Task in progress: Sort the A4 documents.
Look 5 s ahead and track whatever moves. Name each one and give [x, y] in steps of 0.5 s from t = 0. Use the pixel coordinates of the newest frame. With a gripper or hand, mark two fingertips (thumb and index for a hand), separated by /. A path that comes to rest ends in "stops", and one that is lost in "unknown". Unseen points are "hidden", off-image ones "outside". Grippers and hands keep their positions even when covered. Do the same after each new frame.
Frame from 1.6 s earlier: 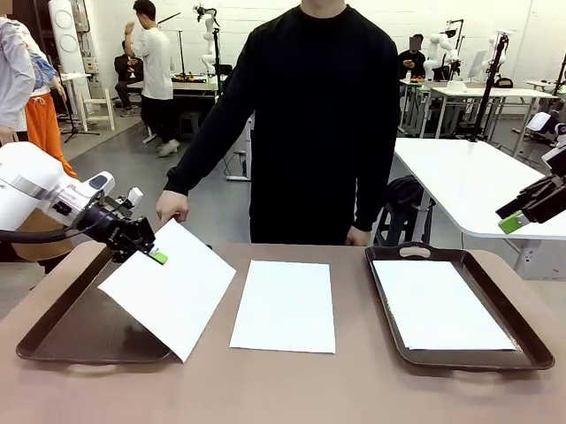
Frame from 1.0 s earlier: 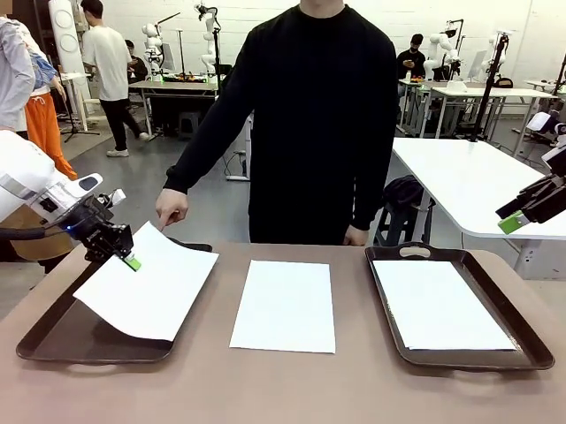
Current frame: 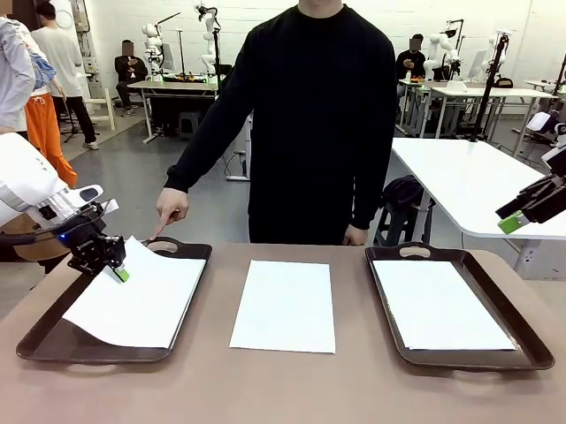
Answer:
hand on the left: [174, 218]/[151, 239] [174, 218]/[151, 239] [174, 218]/[151, 239] [181, 219]/[161, 239] [221, 225]/[210, 235] [245, 230]/[239, 235] [245, 233]/[239, 238] stops
robot's left gripper: [128, 279]/[117, 284] [126, 274]/[101, 282] [123, 267]/[92, 276] [123, 266]/[91, 277] [124, 267]/[91, 277] [124, 267]/[91, 277] [148, 242]/[117, 247] [138, 198]/[120, 197] [99, 175]/[89, 166] [112, 193]/[93, 190] [113, 189]/[93, 187]

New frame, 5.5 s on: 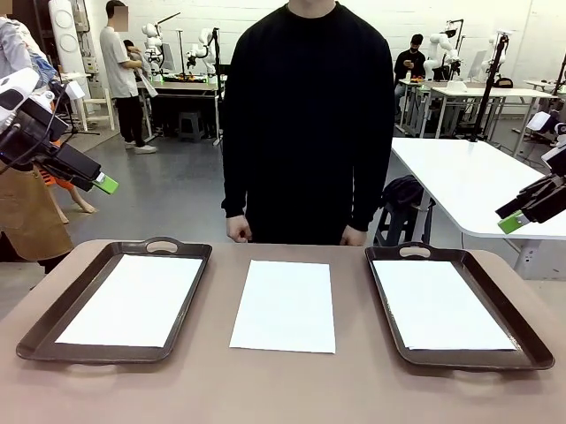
white A4 sheet: [286, 306] [286, 306] [287, 301] [282, 242] [286, 230] [288, 224] [289, 218] [282, 216] [285, 216] [294, 212] [295, 211]
hand on the left: [249, 237]/[243, 242] [253, 261]/[230, 273] [263, 264]/[249, 267] [251, 223]/[234, 227] [251, 213]/[236, 218] [255, 205]/[241, 210] [252, 208]/[242, 217] [174, 231]/[153, 252] [164, 225]/[140, 250] [176, 222]/[150, 244] [177, 221]/[153, 242]
hand on the right: [342, 243]/[348, 247] [321, 262]/[338, 279] [318, 260]/[336, 277] [310, 227]/[328, 234] [308, 216]/[329, 221] [317, 214]/[333, 218] [320, 212]/[336, 216] [315, 214]/[332, 216] [317, 211]/[334, 214] [328, 208]/[345, 211] [330, 208]/[346, 211]

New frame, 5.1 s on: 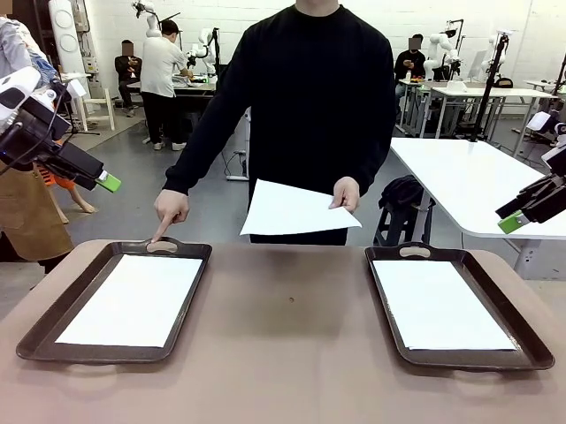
white A4 sheet: [295, 210] [291, 208] [289, 205] [286, 204] [283, 203] [282, 204] [282, 204] [283, 205] [283, 209] [277, 226] [266, 224]
hand on the right: [330, 208]/[347, 211] [327, 207]/[343, 211] [324, 205]/[341, 208] [322, 204]/[339, 208] [320, 203]/[337, 208] [319, 203]/[337, 208] [319, 203]/[336, 208] [320, 203]/[337, 208] [323, 203]/[339, 208] [337, 209]/[344, 216] [348, 232]/[353, 236]
robot's left gripper: [115, 188]/[96, 187] [152, 173]/[134, 186] [209, 189]/[191, 216] [234, 187]/[218, 220] [253, 189]/[240, 223] [257, 186]/[246, 221] [261, 188]/[257, 211] [264, 202]/[263, 205] stops

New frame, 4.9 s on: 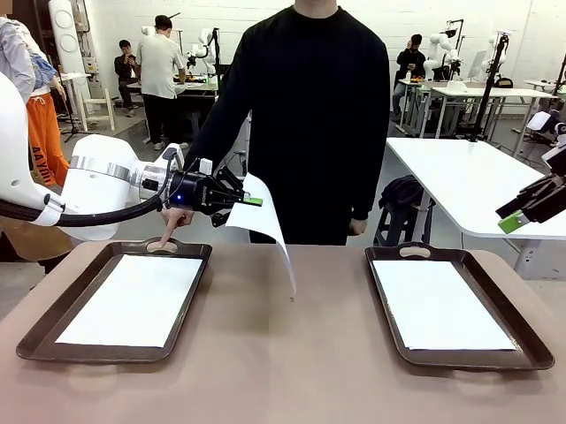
white A4 sheet: [266, 224] [267, 224] [262, 228] [255, 233] [218, 262] [189, 283] [168, 287] [154, 288] [146, 290] [142, 291] [139, 294]
hand on the right: [349, 231]/[355, 234] [343, 236]/[348, 241] stops
robot's left gripper: [262, 204]/[262, 205] [262, 204]/[262, 205] [262, 204]/[262, 205] [256, 208]/[256, 208] [202, 247]/[202, 248] [177, 267]/[177, 268] [143, 279]/[142, 279] [132, 282]/[131, 282] [126, 285]/[123, 287] [131, 279]/[113, 289] [130, 273]/[100, 286]

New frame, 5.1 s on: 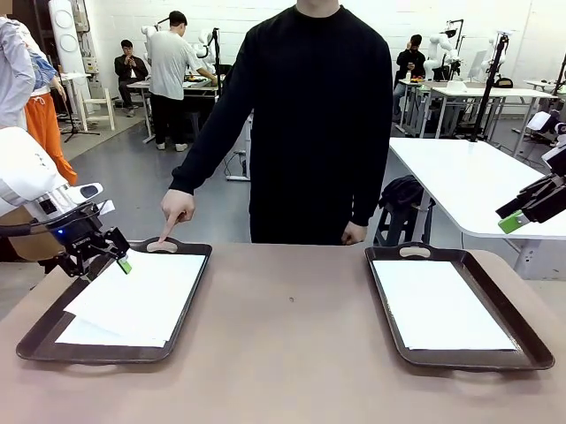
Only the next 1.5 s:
hand on the left: [183, 219]/[159, 242] [186, 215]/[166, 236] [249, 216]/[245, 221] [257, 224]/[252, 230]

